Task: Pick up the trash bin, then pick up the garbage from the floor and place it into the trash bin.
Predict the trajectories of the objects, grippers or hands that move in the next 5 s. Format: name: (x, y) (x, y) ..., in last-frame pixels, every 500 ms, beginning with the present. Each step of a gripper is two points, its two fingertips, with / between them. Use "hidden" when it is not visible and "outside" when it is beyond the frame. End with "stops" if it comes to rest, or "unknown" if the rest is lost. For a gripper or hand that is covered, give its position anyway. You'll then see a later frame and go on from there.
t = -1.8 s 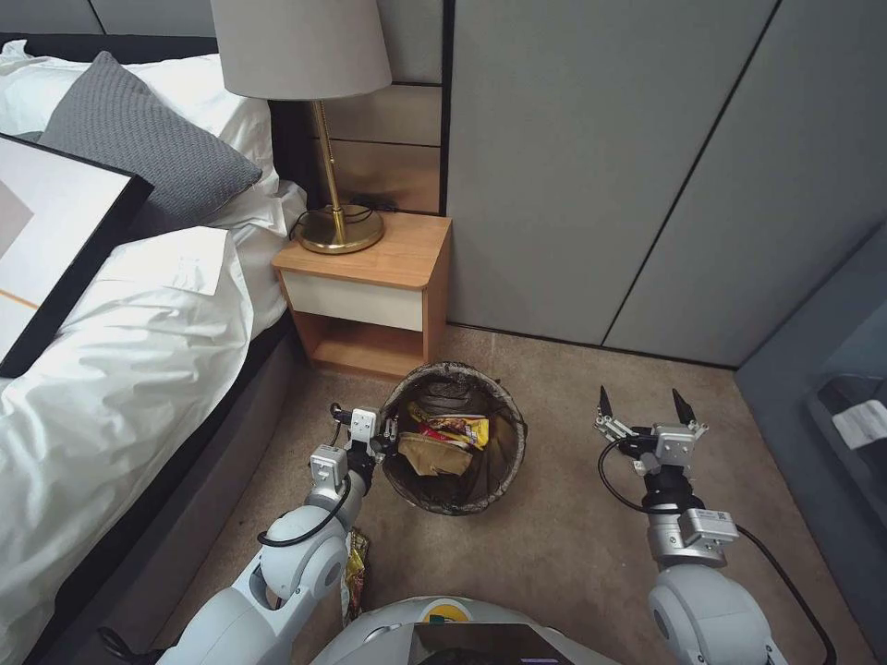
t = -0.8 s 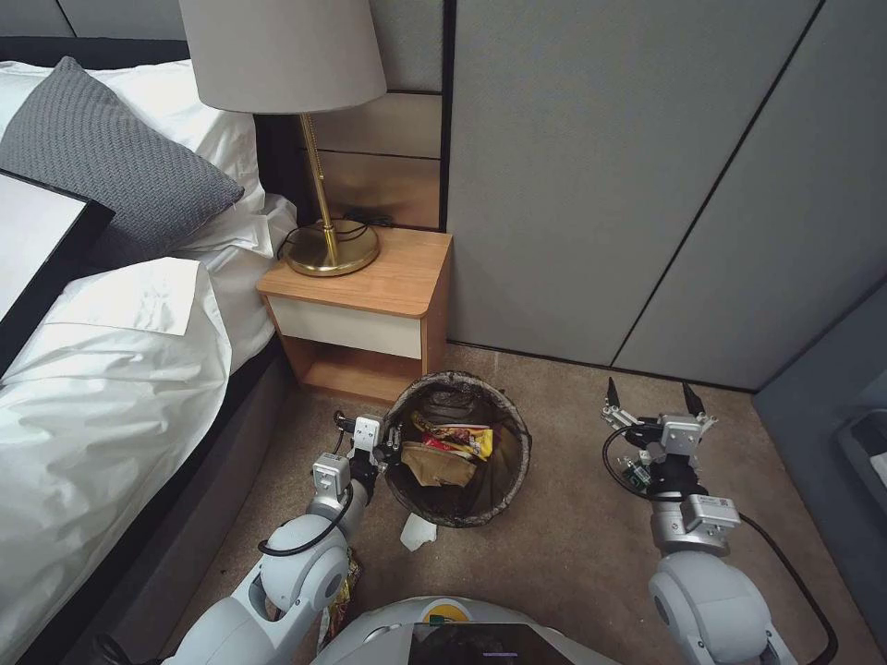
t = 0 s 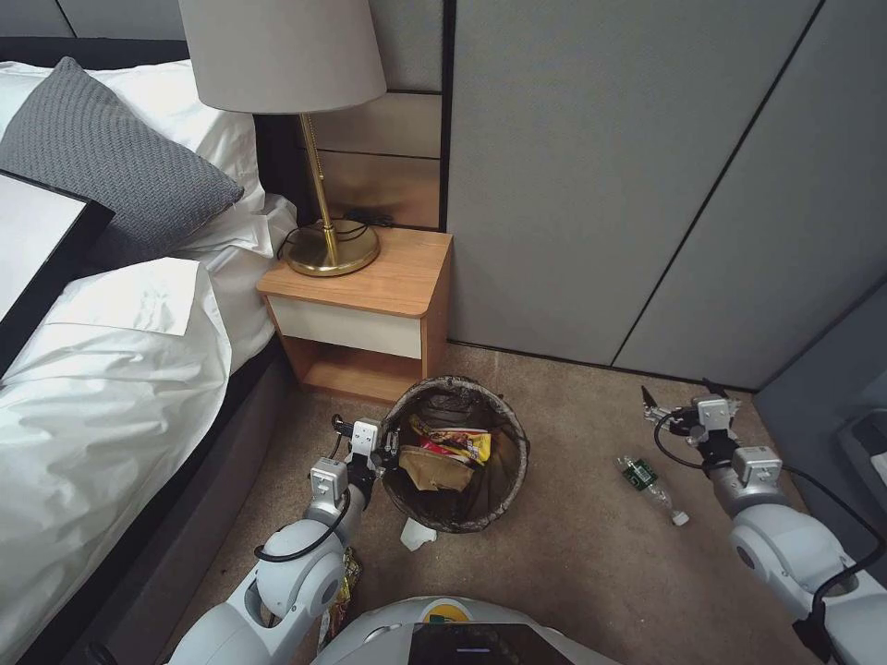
plastic bottle with green label: (651, 489) (651, 489) (651, 489) (651, 489) (651, 489) (651, 489) (649, 489) (650, 488) (656, 402) (660, 305) (598, 292)
robot's right gripper: (708, 378)/(646, 385) (686, 405)/(637, 420) (685, 438)/(643, 458) (669, 459)/(632, 480) (667, 480)/(629, 499) (673, 482)/(635, 500) (663, 482)/(638, 494) (657, 482)/(645, 488) (666, 426)/(651, 430) (671, 305)/(651, 308) (643, 275)/(622, 279)

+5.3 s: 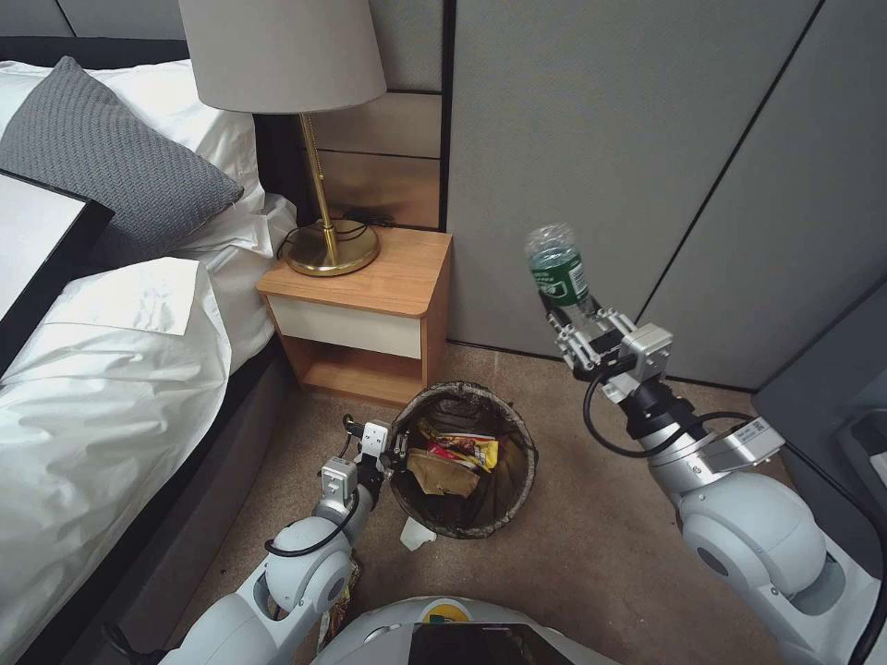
round trash bin with liner: (463, 460) (464, 457) (464, 453) (464, 450) (464, 451) (464, 452) (460, 454) (452, 454) (447, 453) stops
plastic bottle with green label: (565, 285) (506, 336) (466, 395) (460, 418) (462, 448) (463, 474) (460, 476) (454, 476) (450, 476) stops
robot's left gripper: (412, 416)/(414, 417) (414, 413)/(416, 414) (414, 409)/(415, 410) (414, 407)/(415, 408) (415, 407)/(416, 408) (414, 409)/(416, 409) (411, 412)/(413, 412) (403, 412)/(405, 413) (395, 412)/(397, 412) stops
robot's right gripper: (602, 271)/(580, 278) (506, 337)/(489, 350) (472, 392)/(458, 406) (467, 412)/(454, 426) (485, 400)/(449, 434) (504, 368)/(457, 406) (651, 285)/(581, 296) (687, 342)/(612, 344) (657, 383)/(587, 381) (649, 382)/(580, 381) (648, 381)/(578, 379)

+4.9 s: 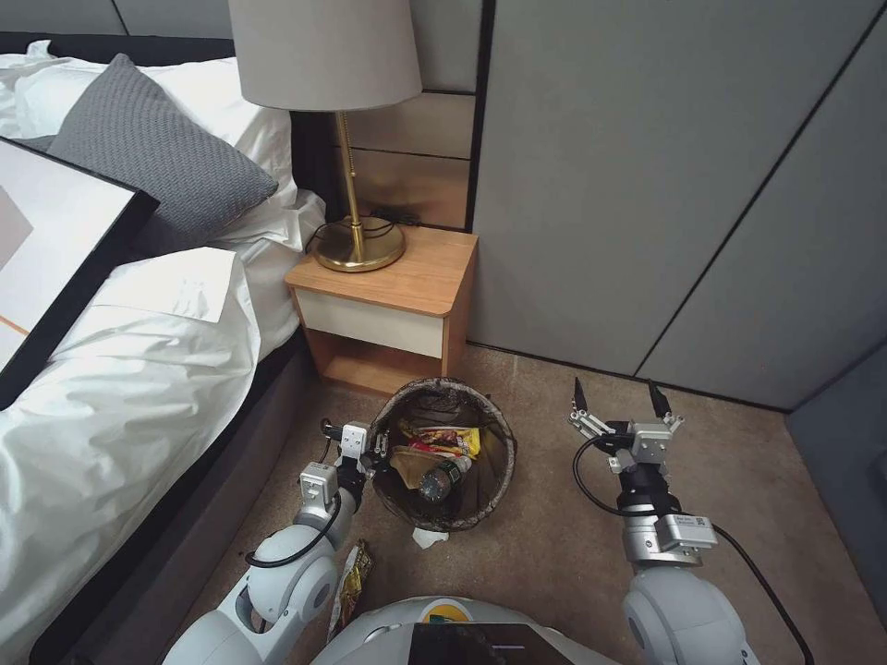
round trash bin with liner: (442, 454) (440, 454) (439, 453) (437, 450) (437, 450) (438, 449) (438, 449) (439, 449) (436, 447) (430, 443) (426, 440)
plastic bottle with green label: (445, 478) (445, 476) (443, 475) (441, 474) (441, 473) (441, 473) (441, 472) (442, 472) (439, 469) (433, 465) (429, 462)
white tissue: (431, 528) (445, 528) (460, 528) (477, 528) (487, 531) (497, 533) (499, 533) (498, 526) (497, 515) (496, 506) (495, 500)
robot's left gripper: (392, 414)/(394, 415) (391, 414)/(393, 414) (390, 412)/(392, 413) (387, 412)/(389, 412) (387, 410)/(388, 411) (387, 409)/(389, 410) (388, 409)/(390, 409) (388, 409)/(390, 410) (386, 408)/(388, 408) (377, 404)/(379, 404) (376, 403)/(378, 404)

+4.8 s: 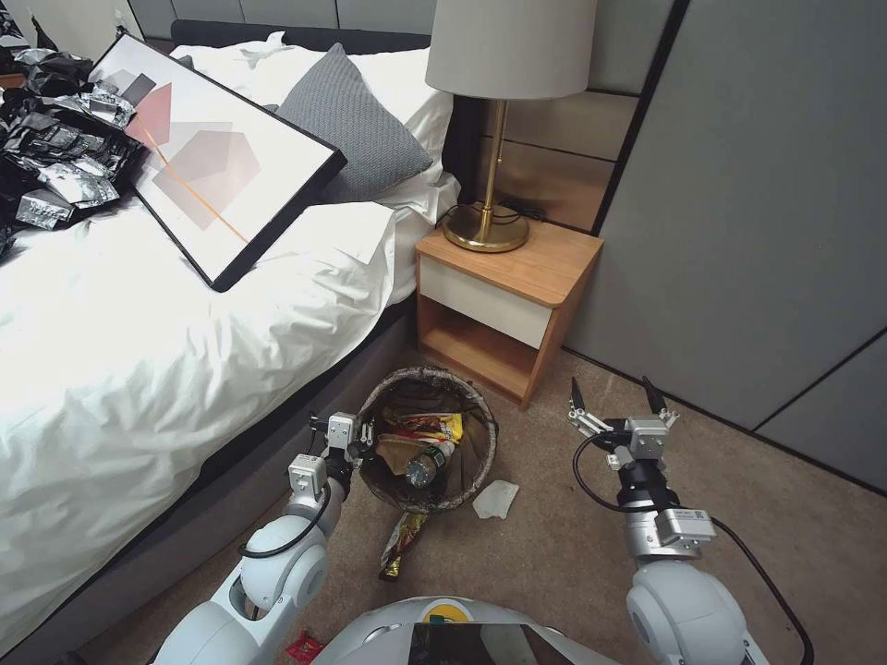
robot's right gripper: (643, 378)/(575, 378) (628, 380)/(565, 388) (604, 407)/(554, 421) (551, 455)/(512, 474) (530, 474)/(495, 496) (509, 467)/(475, 489) (498, 474)/(464, 496) (504, 485)/(470, 508) (506, 486)/(472, 508) (499, 492)/(475, 508) (494, 497)/(487, 501)

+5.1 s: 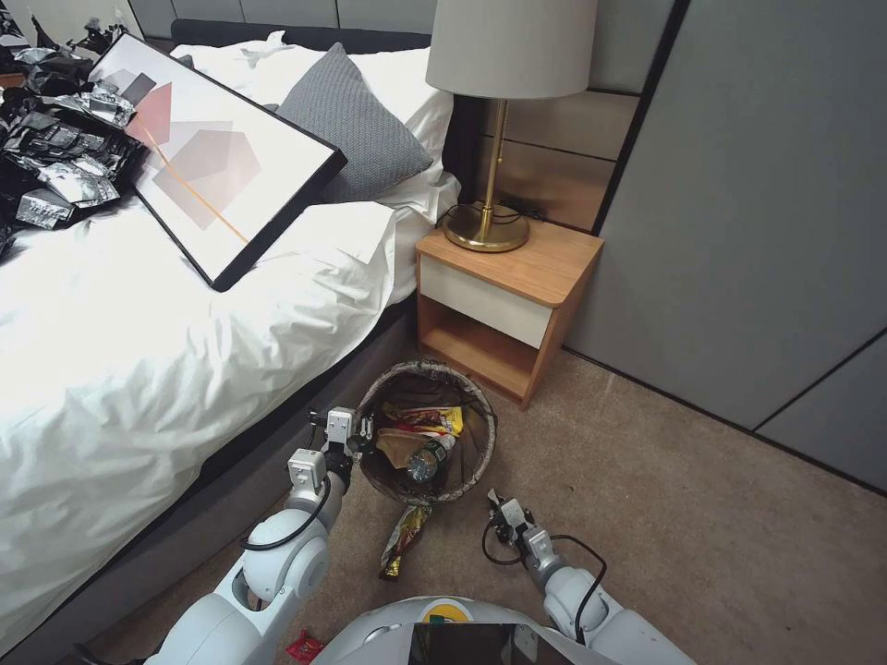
white tissue: (496, 503) (514, 477) (575, 380) (565, 312) (489, 323) (436, 374) (420, 398) (424, 399) (420, 398) (418, 412) (419, 424)
robot's right gripper: (493, 498)/(489, 501) (499, 485)/(499, 485) (577, 367)/(577, 367) (581, 292)/(581, 292) (476, 319)/(476, 319) (422, 371)/(422, 371) (412, 392)/(412, 392) (415, 394)/(411, 397) (431, 385)/(402, 407) (443, 382)/(399, 416) (461, 342)/(413, 374)

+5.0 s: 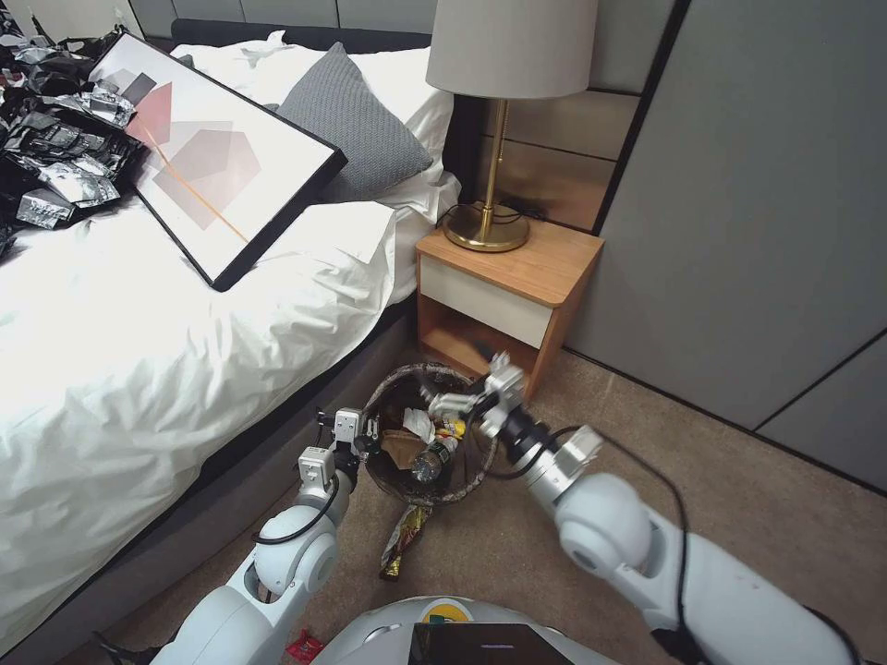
robot's right gripper: (461, 342)/(413, 374) (580, 303)/(520, 318) (607, 360)/(544, 368) (596, 375)/(534, 381) (591, 380)/(530, 386) (590, 379)/(528, 384) (587, 379)/(526, 385) (587, 378)/(526, 384) (585, 380)/(524, 385) (587, 379)/(526, 384) (592, 377)/(531, 380)

